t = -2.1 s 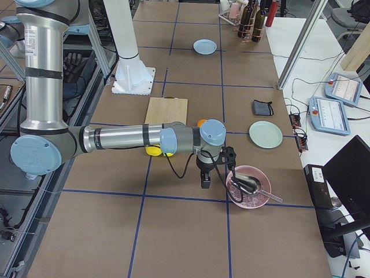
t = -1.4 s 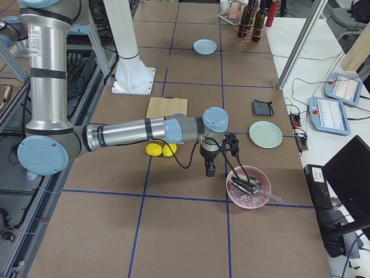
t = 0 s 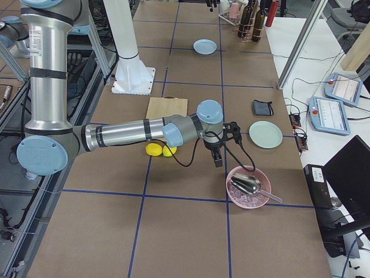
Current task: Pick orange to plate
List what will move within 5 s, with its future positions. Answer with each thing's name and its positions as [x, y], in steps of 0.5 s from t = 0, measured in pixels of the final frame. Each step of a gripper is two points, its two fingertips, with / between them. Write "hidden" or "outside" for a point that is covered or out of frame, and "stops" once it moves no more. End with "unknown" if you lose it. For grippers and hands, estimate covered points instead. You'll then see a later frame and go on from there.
light blue plate: [205, 47] [205, 47] [205, 47] [205, 47] [205, 47] [207, 51] [211, 55] [210, 67] [208, 77] [206, 80] [204, 82]
robot's left gripper: [216, 4]/[211, 9] [210, 24]/[209, 27] [206, 34]/[206, 36] [205, 38]/[205, 40] [206, 40]/[205, 42] [206, 41]/[206, 41] [208, 44]/[208, 44] [212, 57]/[212, 57] [209, 70]/[209, 70] [205, 73]/[205, 73] [206, 70]/[205, 73]

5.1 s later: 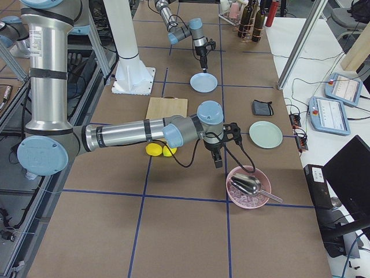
orange fruit: hidden hidden [203, 126] [203, 126] [203, 126] [203, 126] [203, 126] [204, 125] [205, 120] [207, 115] [208, 101]
robot's left gripper: [206, 69]/[205, 72] [215, 43]/[211, 48] [219, 11]/[214, 16] outside outside stops
robot's right gripper: [214, 147]/[219, 164] [217, 130]/[223, 146] [215, 115]/[222, 129] [215, 105]/[221, 118] [209, 106]/[213, 118] [204, 111]/[206, 122] [203, 117]/[205, 127] [202, 121]/[205, 131] [202, 123]/[204, 132] [205, 116]/[207, 124] [211, 87]/[212, 95]

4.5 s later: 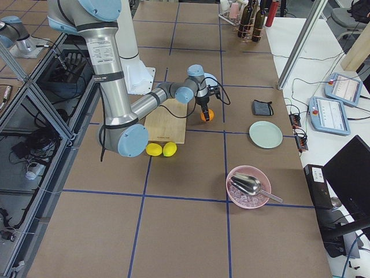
orange fruit: [207, 115] [208, 100] [208, 86] [208, 79] stops
robot's right gripper: [205, 115]/[207, 124] [211, 86]/[212, 94] [210, 76]/[210, 83] [207, 79]/[207, 85] [206, 76]/[206, 83] [214, 73]/[215, 80] [225, 92]/[232, 102] [224, 132]/[233, 146] [206, 171]/[213, 188] [208, 175]/[212, 195] [205, 178]/[208, 197]

